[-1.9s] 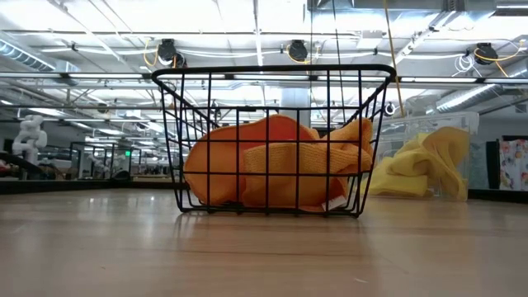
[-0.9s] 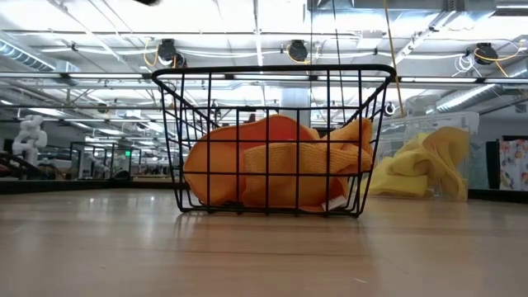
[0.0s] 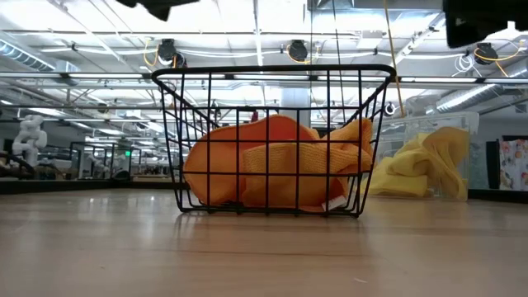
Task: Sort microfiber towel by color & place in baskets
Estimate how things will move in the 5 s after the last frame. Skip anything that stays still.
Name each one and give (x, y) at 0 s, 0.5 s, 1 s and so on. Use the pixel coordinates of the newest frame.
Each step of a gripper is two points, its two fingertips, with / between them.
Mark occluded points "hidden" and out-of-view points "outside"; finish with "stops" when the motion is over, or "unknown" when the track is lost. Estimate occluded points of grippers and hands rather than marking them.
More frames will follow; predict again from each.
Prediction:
robot's left gripper: outside (157, 28)/(156, 28) (141, 69)/(140, 68) (132, 71)/(131, 71) (121, 48)/(120, 47) (117, 50)/(116, 49) (116, 49)/(115, 48) (116, 56)/(115, 55) (116, 53)/(115, 52) (116, 56)/(115, 55) (116, 64)/(115, 64)
robot's right gripper: (445, 6)/(445, 6) (430, 53)/(430, 53) (440, 63)/(440, 63) (439, 65)/(439, 65) (439, 65)/(439, 65) (438, 64)/(438, 64) (435, 56)/(435, 56) (454, 34)/(454, 34) (448, 39)/(448, 39) (432, 52)/(432, 52) (420, 74)/(420, 74)

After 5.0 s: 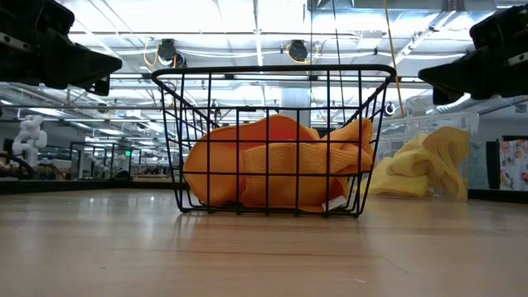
robot's left gripper: (116, 64)/(115, 64) (121, 62)/(120, 62) (130, 68)/(129, 68) (134, 89)/(133, 89) (138, 91)/(137, 91) (138, 91)/(137, 91) (138, 91)/(137, 91) (140, 81)/(139, 81) (136, 71)/(135, 70) (132, 75)/(131, 74) (132, 75)/(131, 75)

